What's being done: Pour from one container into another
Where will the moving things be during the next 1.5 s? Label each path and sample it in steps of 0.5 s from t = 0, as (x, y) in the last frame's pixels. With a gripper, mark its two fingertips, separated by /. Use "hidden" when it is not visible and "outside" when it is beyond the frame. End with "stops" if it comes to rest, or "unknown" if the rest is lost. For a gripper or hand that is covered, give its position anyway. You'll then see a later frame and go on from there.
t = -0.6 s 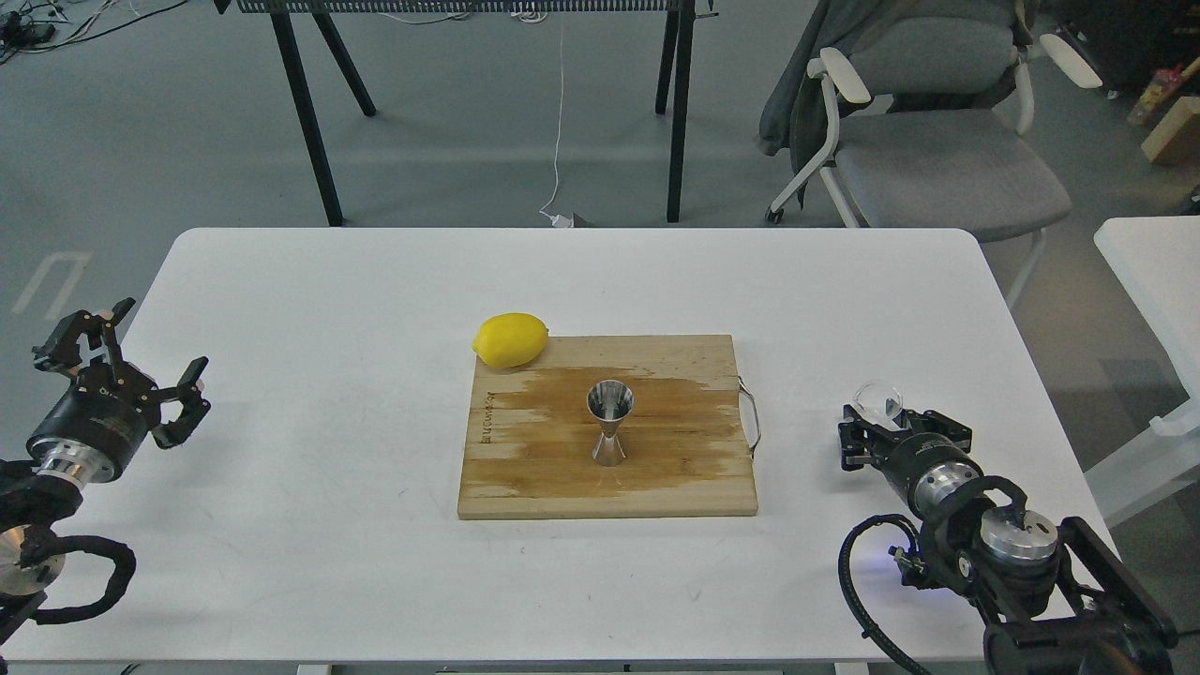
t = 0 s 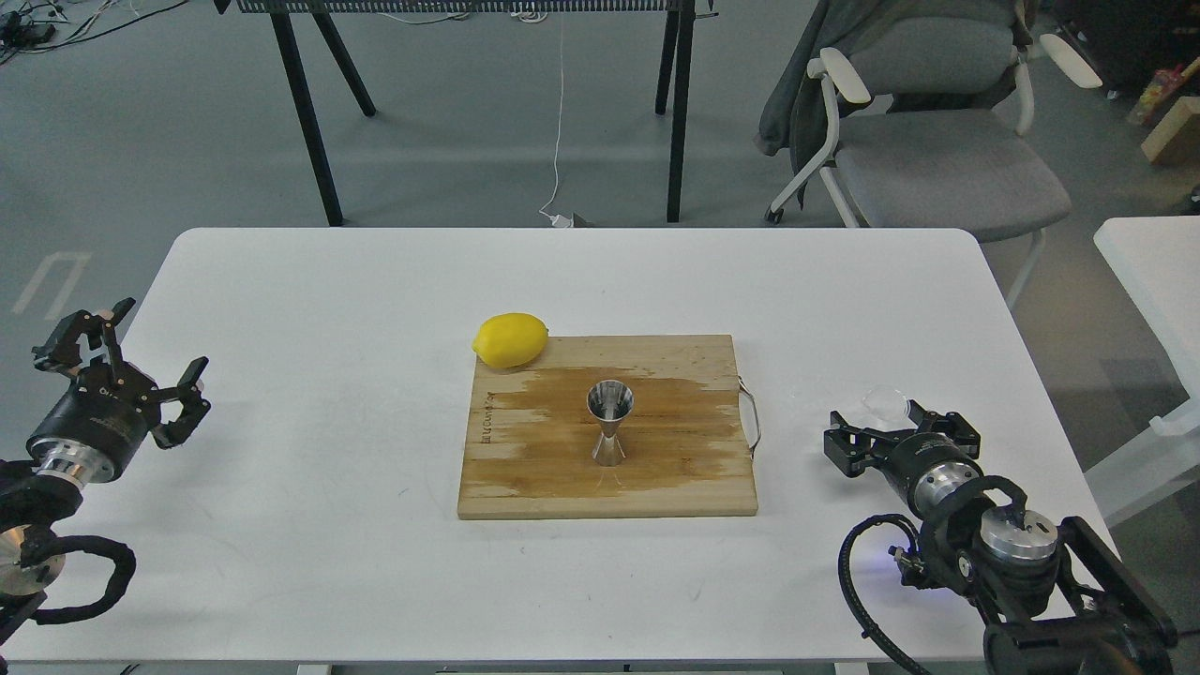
robot's left gripper: (133, 304)/(199, 358) (127, 306)/(193, 360) (112, 309)/(179, 363) (96, 284)/(166, 339)
robot's right gripper: (907, 407)/(837, 415) (910, 382)/(838, 392) (948, 257)/(871, 296) (1006, 240)/(927, 287)

